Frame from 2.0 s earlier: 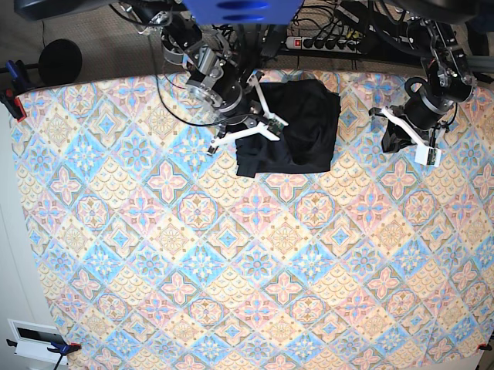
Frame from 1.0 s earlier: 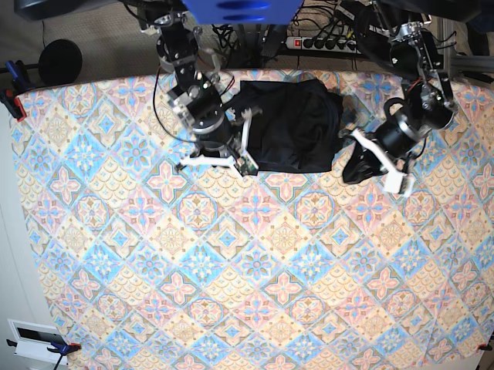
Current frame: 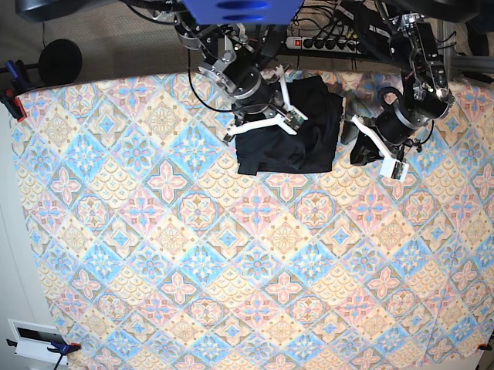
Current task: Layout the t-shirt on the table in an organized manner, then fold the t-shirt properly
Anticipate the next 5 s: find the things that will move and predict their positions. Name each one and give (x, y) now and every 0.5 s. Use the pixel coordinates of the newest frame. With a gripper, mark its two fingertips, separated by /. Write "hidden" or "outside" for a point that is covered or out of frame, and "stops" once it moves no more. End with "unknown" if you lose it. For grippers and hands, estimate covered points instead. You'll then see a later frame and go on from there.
robot's left gripper: (352, 158)/(351, 158) (358, 152)/(358, 152) (353, 162)/(352, 162) (320, 215)/(320, 215) (249, 176)/(249, 175) (258, 163)/(258, 163) (307, 166)/(307, 166) (339, 177)/(338, 177) (365, 138)/(364, 138) (335, 135)/(334, 135) (300, 170)/(300, 170)
robot's right gripper: (275, 119)/(275, 119) (298, 144)/(298, 144) (293, 192)/(293, 192) (208, 136)/(208, 136) (199, 111)/(198, 111) (230, 106)/(230, 106) (245, 104)/(244, 104) (233, 122)/(233, 122) (228, 129)/(227, 129) (226, 126)/(226, 126) (238, 107)/(238, 107)

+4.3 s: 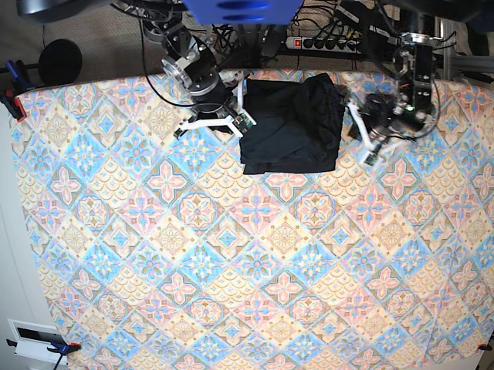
black t-shirt: (292, 126) (293, 126) (294, 127) (296, 130) (299, 136) (299, 138) (295, 145) (289, 153) (283, 160) (279, 165) (278, 166)
robot's left gripper: (358, 126)/(358, 126) (315, 157)/(315, 157) (274, 176)/(274, 175) (373, 203)/(373, 202) (348, 116)/(348, 116) (342, 116)/(342, 116) (350, 155)/(350, 155) (328, 190)/(328, 190) (270, 202)/(270, 202) (316, 223)/(311, 223) (352, 179)/(346, 179)
robot's right gripper: (226, 127)/(226, 128) (229, 115)/(229, 115) (254, 92)/(254, 92) (252, 85)/(252, 85) (251, 103)/(251, 103) (251, 103)/(251, 104) (257, 100)/(257, 100) (270, 98)/(270, 98) (272, 100)/(272, 100) (235, 131)/(235, 131) (249, 163)/(249, 163)

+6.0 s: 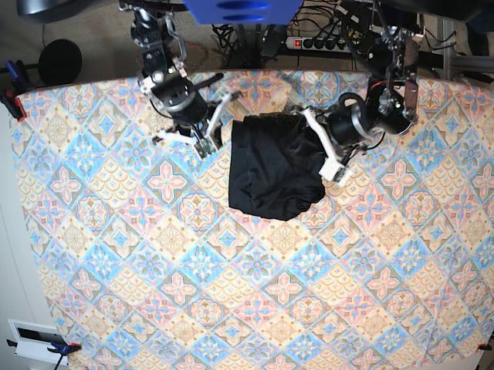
robot's left gripper: (298, 148)/(287, 141) (350, 124)/(336, 119) (330, 121)/(316, 112) (333, 123)/(319, 114) (331, 125)/(316, 116) (331, 125)/(316, 116) (328, 126)/(310, 116) (327, 120)/(306, 110) (323, 124)/(304, 114) (323, 129)/(304, 119) (318, 135)/(304, 129)
robot's right gripper: (216, 143)/(215, 143) (226, 131)/(219, 135) (236, 117)/(222, 125) (264, 97)/(251, 106) (262, 122)/(249, 131) (259, 113)/(246, 122) (260, 110)/(259, 111) (257, 106)/(255, 108) (252, 111)/(250, 113) stops

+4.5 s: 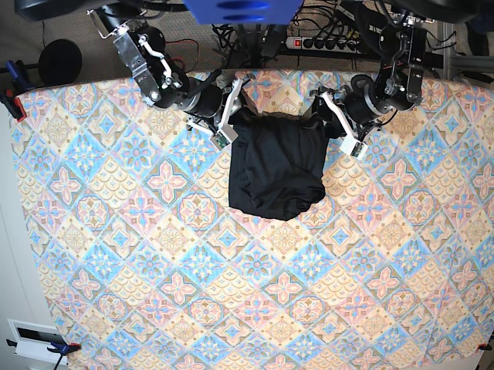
black t-shirt: (278, 166) (278, 166) (278, 166) (279, 165) (285, 165) (291, 163) stops
robot's left gripper: (323, 129)/(304, 119) (318, 135)/(304, 129) (316, 132)/(312, 130) (323, 127)/(322, 127) (340, 135)/(339, 135) (354, 135)/(353, 135) (354, 129)/(344, 126) (373, 154)/(362, 152) (340, 162)/(340, 162) (345, 161)/(345, 161) (343, 157)/(343, 157)
robot's right gripper: (254, 110)/(249, 114) (254, 110)/(250, 113) (248, 108)/(248, 108) (248, 108)/(248, 108) (241, 116)/(241, 116) (235, 121)/(235, 121) (246, 127)/(239, 132) (245, 127)/(238, 132) (257, 141)/(257, 141) (286, 168)/(286, 168) (299, 148)/(299, 149)

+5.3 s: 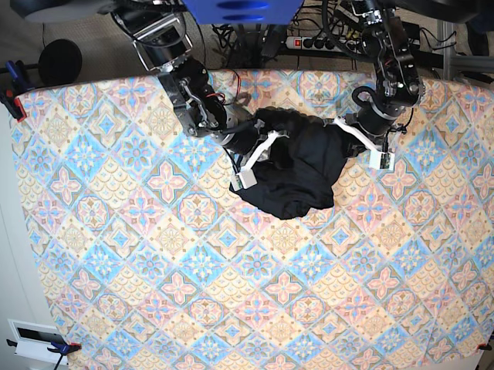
black t-shirt: (290, 163) (289, 165) (280, 170) stops
robot's left gripper: (343, 152)/(343, 152) (355, 140)/(355, 140) (337, 158)/(337, 158) (316, 182)/(316, 182) (334, 152)/(334, 152) (334, 151)/(334, 151) (324, 177)/(324, 177) (308, 166)/(308, 166) (321, 157)/(321, 157) (320, 156)/(320, 156) (358, 170)/(358, 170)
robot's right gripper: (290, 157)/(290, 157) (280, 173)/(280, 173) (261, 188)/(261, 188) (263, 188)/(263, 188) (265, 191)/(265, 191) (262, 196)/(262, 196) (264, 204)/(264, 204) (264, 204)/(264, 204) (257, 209)/(257, 209) (200, 218)/(200, 218) (205, 239)/(205, 239)

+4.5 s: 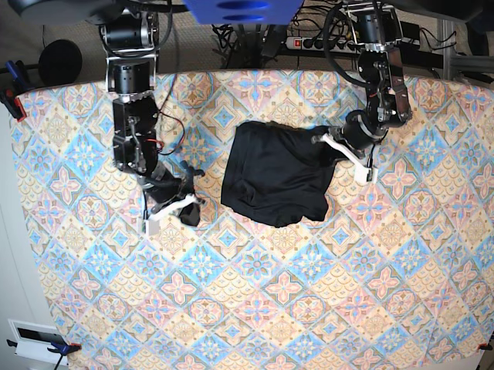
black t-shirt: (278, 173) (278, 173) (278, 173) (277, 173) (275, 173) (272, 172) (226, 174) (188, 171) (140, 173) (88, 171) (65, 162)
robot's left gripper: (320, 156)/(320, 156) (358, 170)/(358, 170) (387, 150)/(387, 150) (387, 149)/(387, 149) (387, 149)/(387, 149) (387, 151)/(387, 151) (383, 148)/(383, 148) (383, 150)/(383, 150) (382, 150)/(382, 150) (389, 150)/(389, 150) (388, 150)/(388, 150)
robot's right gripper: (200, 218)/(200, 218) (205, 239)/(205, 239) (255, 189)/(255, 189) (299, 146)/(299, 147) (299, 172)/(299, 172) (271, 161)/(271, 161) (219, 161)/(219, 161) (180, 154)/(180, 154) (141, 153)/(141, 153) (81, 150)/(81, 150) (66, 136)/(66, 136)

